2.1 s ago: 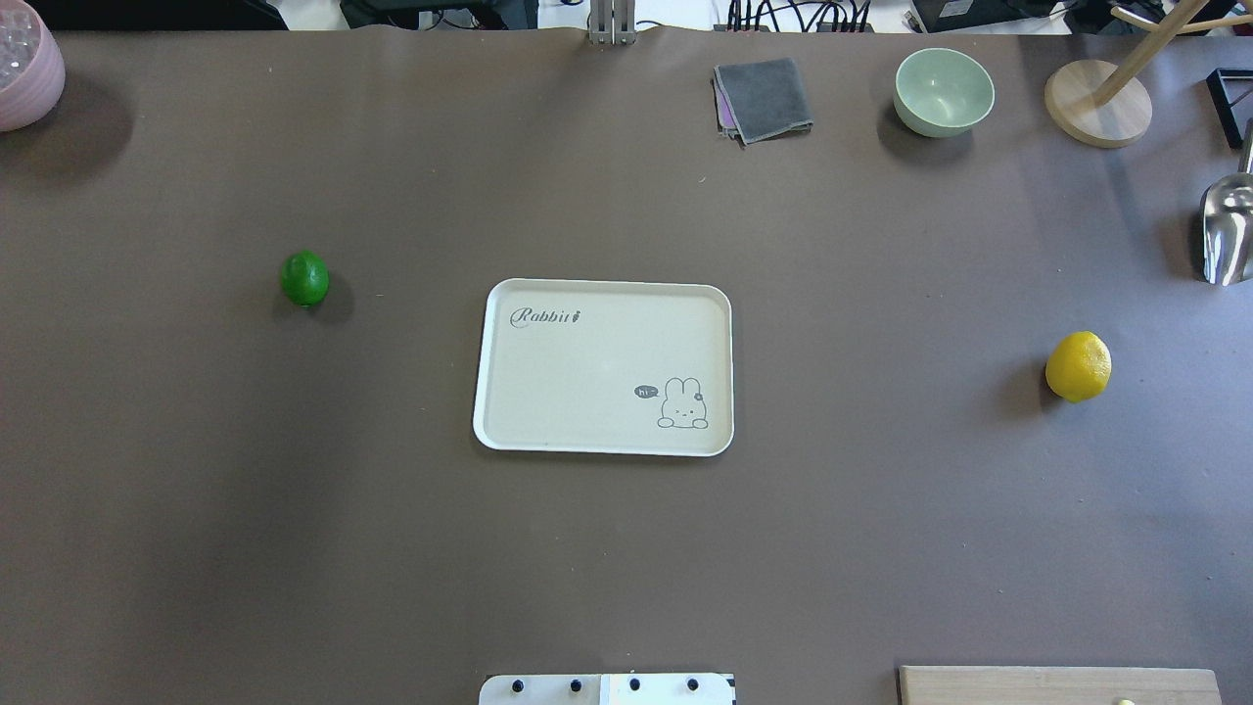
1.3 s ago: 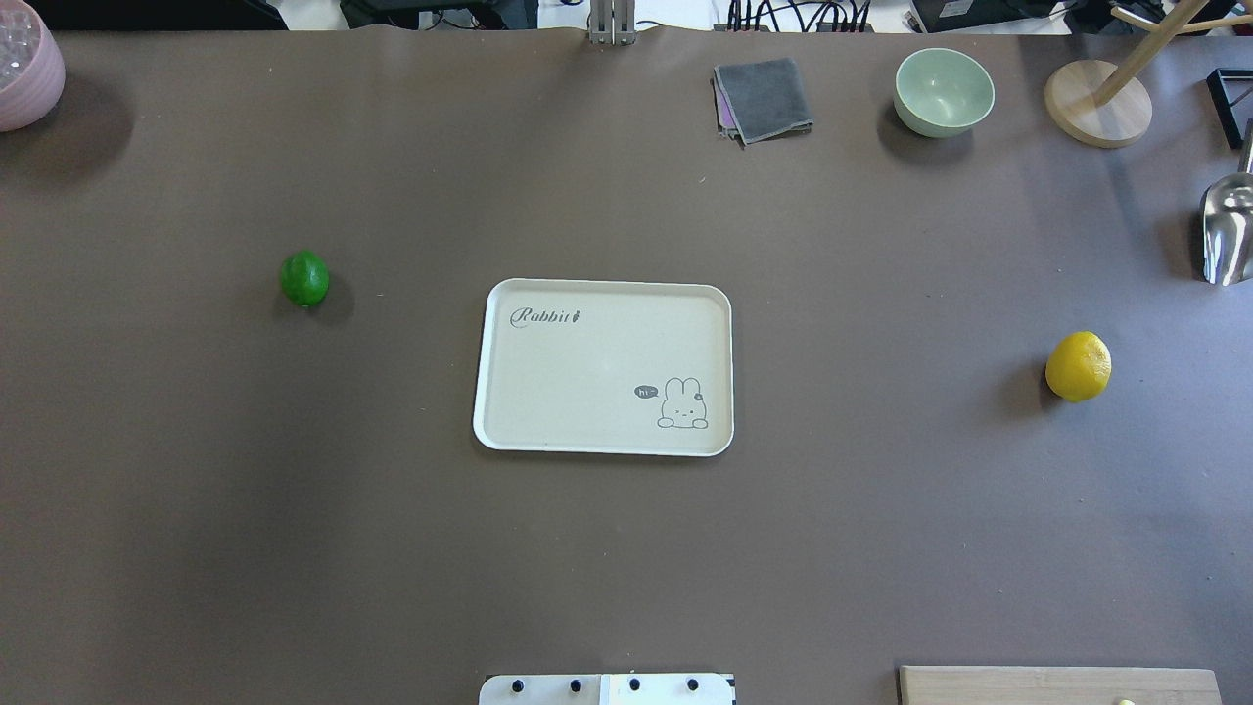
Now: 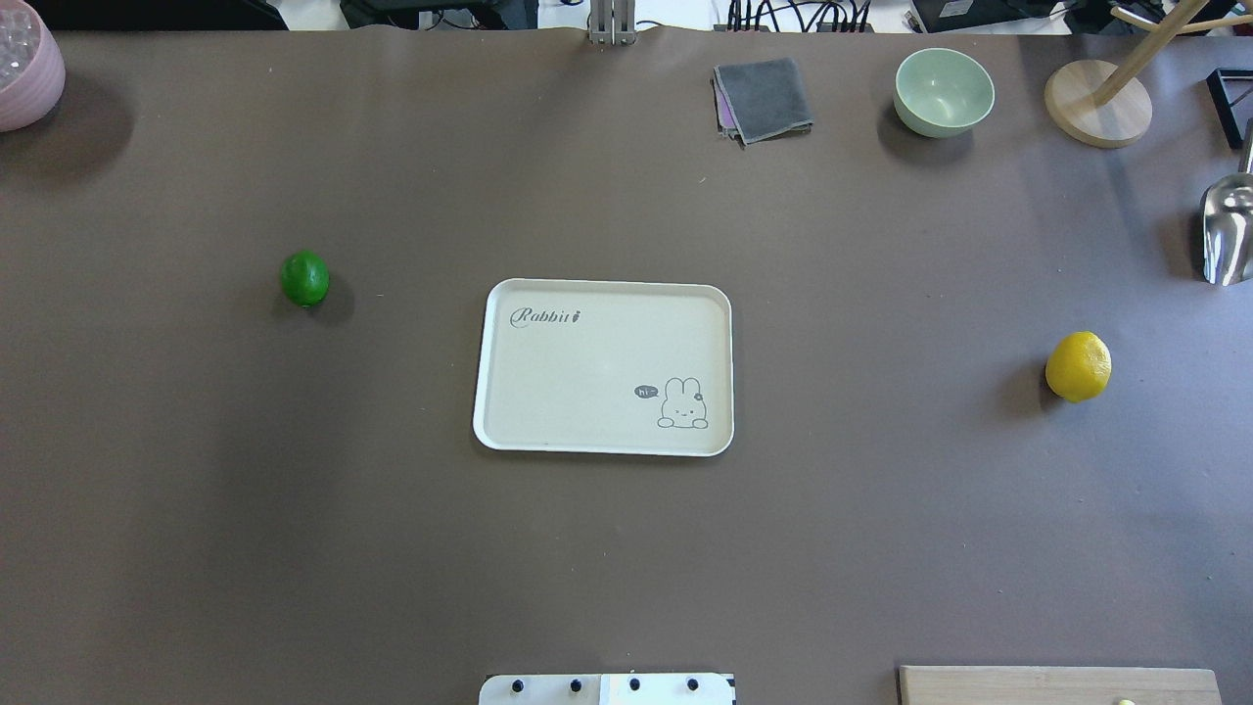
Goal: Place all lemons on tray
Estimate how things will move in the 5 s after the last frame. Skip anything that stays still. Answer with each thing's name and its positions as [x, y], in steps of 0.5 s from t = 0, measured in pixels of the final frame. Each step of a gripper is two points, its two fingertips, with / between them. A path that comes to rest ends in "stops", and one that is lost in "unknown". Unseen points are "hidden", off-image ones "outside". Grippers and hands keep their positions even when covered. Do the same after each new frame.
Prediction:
green lime: [305, 278] [305, 278] [305, 278] [305, 278] [305, 278] [305, 278] [325, 272] [382, 287] [447, 308] [512, 329] [531, 335]
robot's left gripper: outside outside/[23, 211] [125, 235]/[189, 250] [233, 256]/[294, 266] [283, 275]/[341, 283] [287, 280]/[343, 289] [312, 277]/[344, 282] [408, 283]/[440, 282] [507, 325]/[540, 323] [501, 323]/[563, 320] [351, 266]/[416, 272]
robot's right gripper: outside outside [1239, 301]/outside [1183, 297]/outside [1182, 297]/outside [1181, 296]/outside [1182, 296]/outside [1181, 297]/outside [1180, 298]/outside [1176, 301]/outside [1159, 320]/[1240, 319]

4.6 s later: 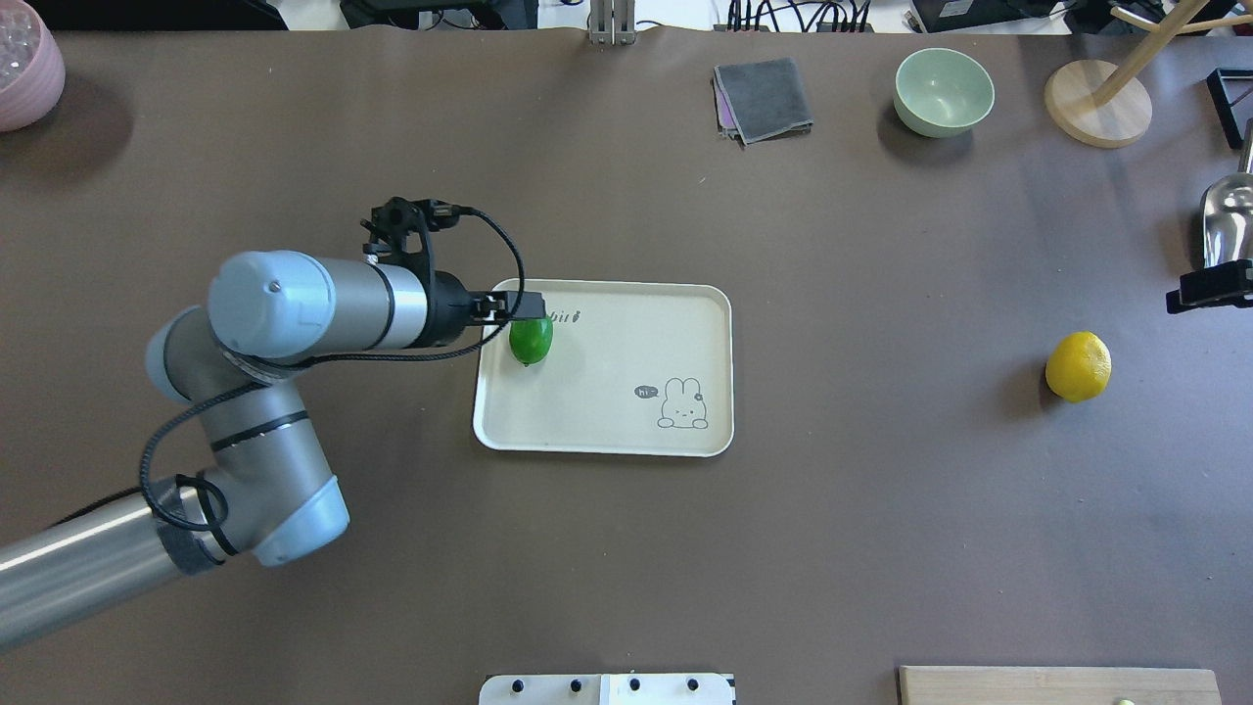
yellow lemon: [1079, 366] [1079, 366] [1079, 366] [1079, 366] [1070, 365] [1052, 358] [956, 330] [773, 337] [685, 362] [662, 377] [658, 382]
robot's left gripper: [478, 310]/[541, 307] [316, 258]/[381, 268] [292, 256]/[356, 268] [292, 254]/[357, 266] [291, 254]/[356, 266] [292, 256]/[357, 267] [296, 258]/[361, 270] [301, 258]/[366, 270] [305, 258]/[370, 269] [307, 257]/[371, 269] [291, 255]/[355, 267]
robot's right gripper: [1172, 304]/outside [1156, 329]/[1236, 328] [1105, 330]/[1183, 344] [1061, 337]/[1132, 352] [1030, 351]/[1100, 365] [1023, 354]/[1073, 364] [934, 319]/[979, 326] [732, 328]/[779, 331] [642, 355]/[690, 358] [638, 344]/[707, 350] [701, 292]/[777, 302]

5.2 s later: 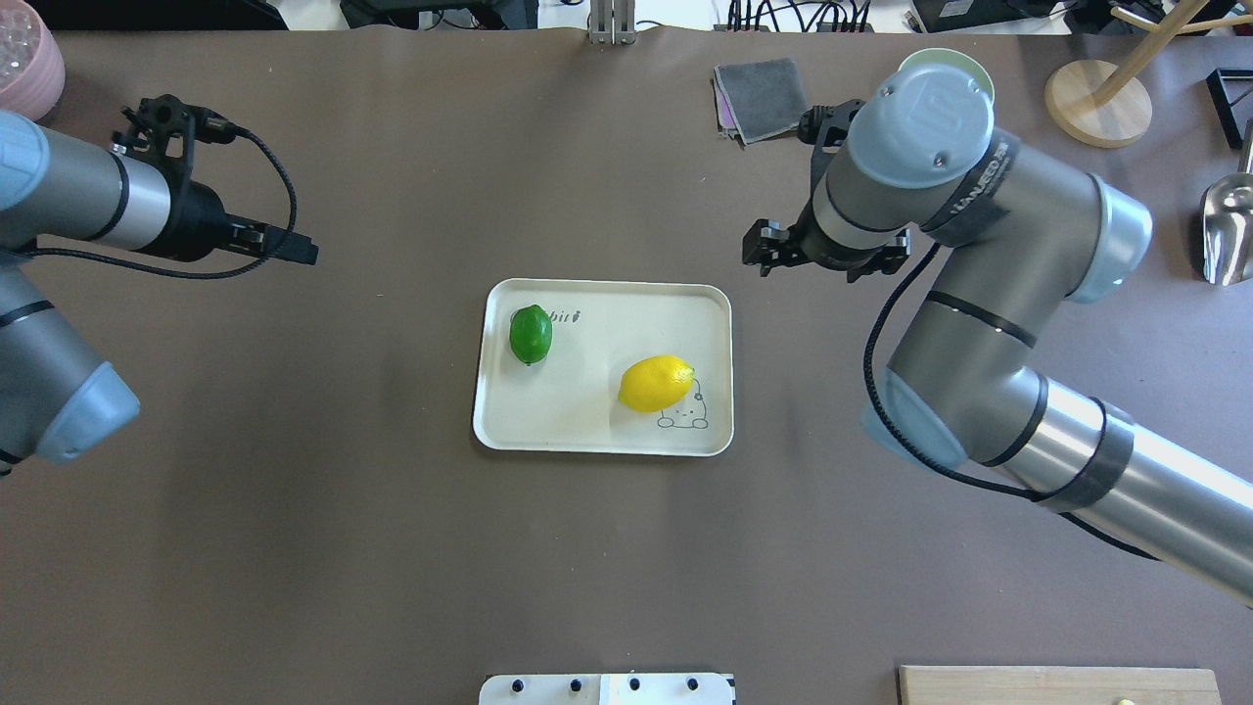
robot's left gripper: [239, 236]/[305, 251] outside/[77, 161] outside outside outside outside outside stops
robot's right gripper: [769, 267]/[848, 272] [1008, 221]/[1097, 211] outside outside outside outside outside outside outside outside outside

